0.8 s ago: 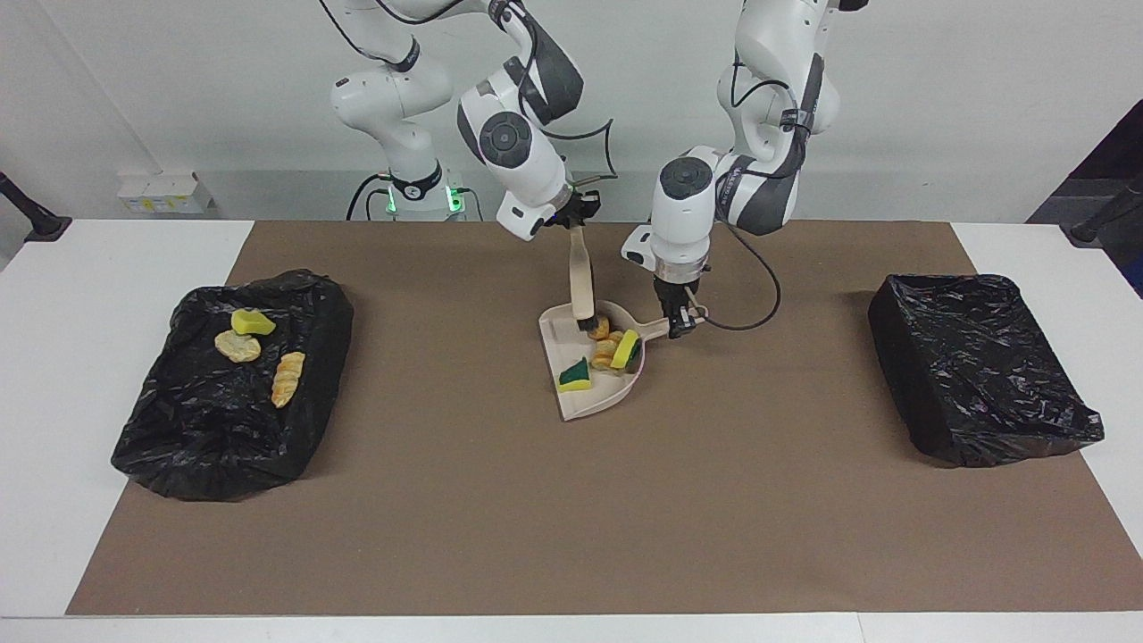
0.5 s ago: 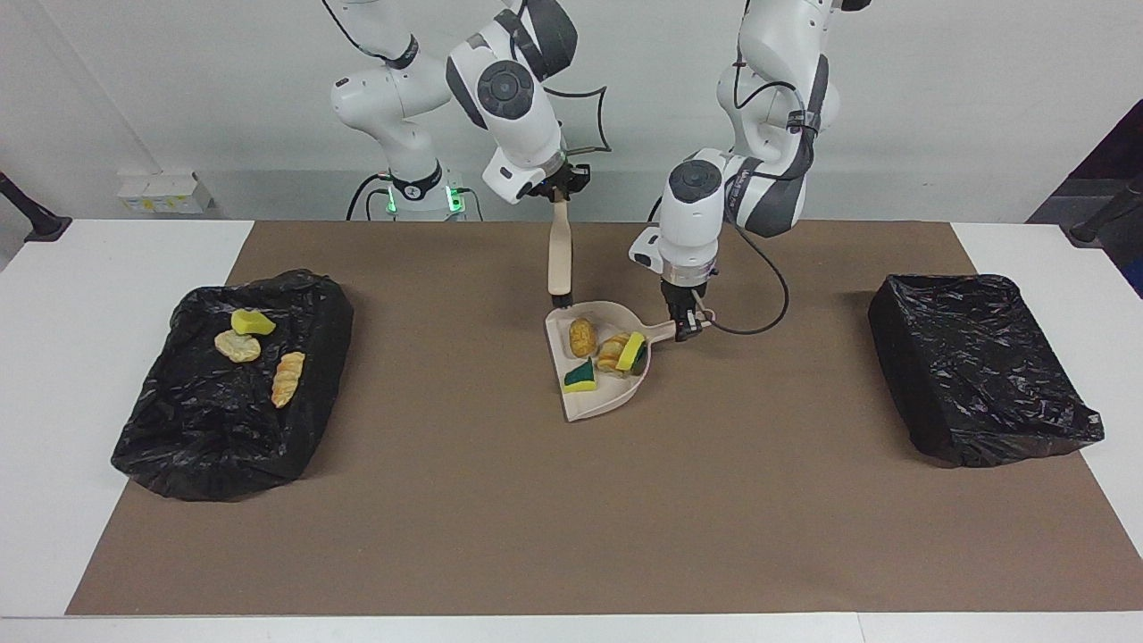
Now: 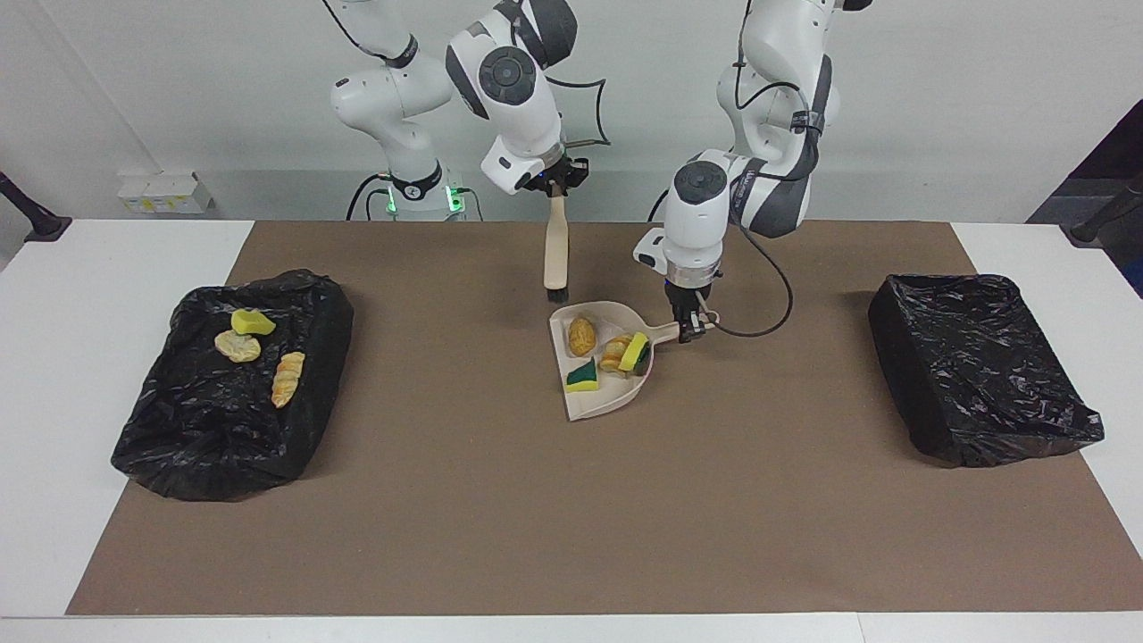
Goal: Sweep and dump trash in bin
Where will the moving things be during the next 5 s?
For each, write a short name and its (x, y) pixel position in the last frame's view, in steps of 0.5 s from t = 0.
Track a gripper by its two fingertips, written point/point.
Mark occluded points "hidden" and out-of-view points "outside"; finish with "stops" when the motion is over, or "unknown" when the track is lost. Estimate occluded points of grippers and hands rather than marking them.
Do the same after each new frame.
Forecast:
beige dustpan: (604, 357) (696, 346) (810, 336) (996, 318) (1054, 304) (1059, 294) (1055, 271) (953, 307) (831, 367) (693, 412) (634, 430)
golden-brown bread roll: (580, 334) (661, 321) (767, 311) (935, 300) (969, 300) (936, 318) (918, 323) stops
small striped croissant: (616, 352) (705, 342) (819, 331) (1001, 310) (1035, 302) (988, 308) (941, 313) hidden (941, 313) stops
yellow and green sponge piece: (582, 375) (669, 365) (791, 358) (986, 344) (1016, 344) (978, 359) (980, 359) hidden (980, 359) stops
yellow and green sponge piece: (636, 352) (729, 344) (850, 328) (1040, 304) (1084, 301) (1052, 318) (1011, 338) hidden (1000, 325) stops
robot's left gripper: (715, 334)/(720, 347) (826, 310)/(834, 324) (974, 280)/(991, 293) (1110, 236)/(1132, 245) outside outside outside (1042, 225)/(1061, 236) (861, 285)/(881, 292) (709, 328)/(727, 332) (606, 354)/(623, 355)
robot's right gripper: (557, 195)/(570, 194) (563, 212)/(574, 211) (555, 225)/(567, 224) (547, 230)/(580, 228) (528, 255)/(574, 255) (460, 286)/(512, 291) (330, 273)/(388, 281) (271, 225)/(332, 233) (247, 193)/(310, 199) stops

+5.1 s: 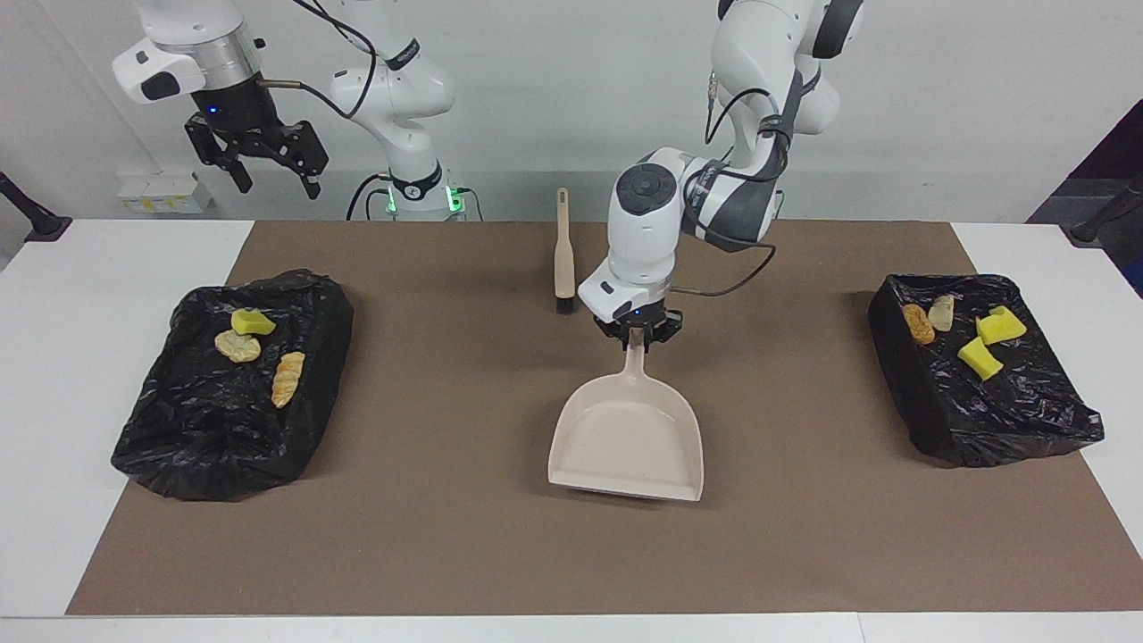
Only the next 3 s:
beige dustpan: (627, 432) (577, 441) stops
robot's left gripper: (595, 358)/(613, 358) (567, 367)/(584, 366) (575, 365)/(626, 365) (702, 305)/(763, 311) (817, 233)/(886, 242) (866, 212)/(938, 219) (881, 210)/(949, 218)

